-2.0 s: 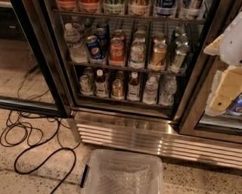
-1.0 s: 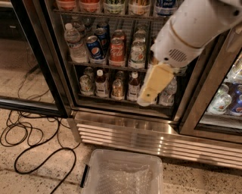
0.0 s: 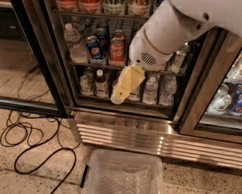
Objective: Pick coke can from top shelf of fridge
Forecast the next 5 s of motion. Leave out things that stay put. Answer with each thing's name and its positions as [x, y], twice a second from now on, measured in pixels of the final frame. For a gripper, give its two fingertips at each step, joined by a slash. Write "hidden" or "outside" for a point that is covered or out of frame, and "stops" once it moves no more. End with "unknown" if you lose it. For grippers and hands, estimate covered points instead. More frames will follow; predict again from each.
robot gripper with yellow fingers: [115, 102]/[135, 42] [92, 96]/[115, 38] [81, 88]/[106, 33] [74, 79]/[103, 30] [66, 69]/[100, 26] [61, 63]/[97, 23] [59, 62]/[96, 23] [46, 45]/[84, 12] [41, 38]/[79, 7] [41, 35]/[78, 4] [38, 25]/[76, 1]

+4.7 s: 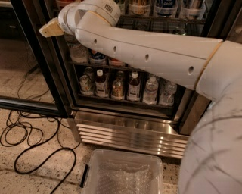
robot gripper with yellow fingers: [40, 32]/[78, 2] [37, 21]/[75, 0] [33, 10]/[71, 0] [31, 2]/[69, 0] [33, 2]/[70, 0] [37, 0]/[73, 0] [39, 1]/[76, 0] [43, 3]/[79, 0] [45, 3]/[81, 1] [46, 2]/[82, 0] [50, 1]/[82, 0]

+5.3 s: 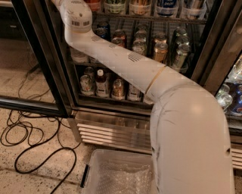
robot gripper with yellow fingers: [53, 1]/[82, 0] [53, 1]/[81, 0] [53, 1]/[79, 0] [54, 1]/[78, 0] [54, 1]/[78, 0] outside outside outside outside outside outside

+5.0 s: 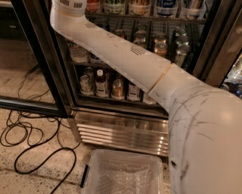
red coke can: hidden hidden hidden hidden hidden [85, 6] [85, 8] [76, 18] [70, 19] [89, 34] [102, 52]
robot gripper with yellow fingers: outside outside outside outside [68, 0]/[92, 1] [72, 1]/[97, 3] [74, 3]/[101, 6] [63, 13]/[90, 15] [57, 13]/[85, 15] [77, 29]/[102, 34] [91, 46]/[115, 55]

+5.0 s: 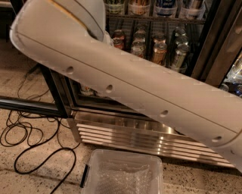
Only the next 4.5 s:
red coke can: [102, 52] hidden [108, 76] [110, 96] [105, 109] [103, 116] [105, 117] [116, 119] [130, 119] [141, 119]
robot gripper with yellow fingers: [91, 46]/[115, 55] [97, 59]/[122, 69] [97, 67]/[123, 77] [96, 86]/[125, 98] [90, 99]/[123, 111] [87, 107]/[121, 119] [88, 108]/[122, 121] [99, 110]/[133, 123] [113, 110]/[146, 125] [124, 110]/[156, 126]

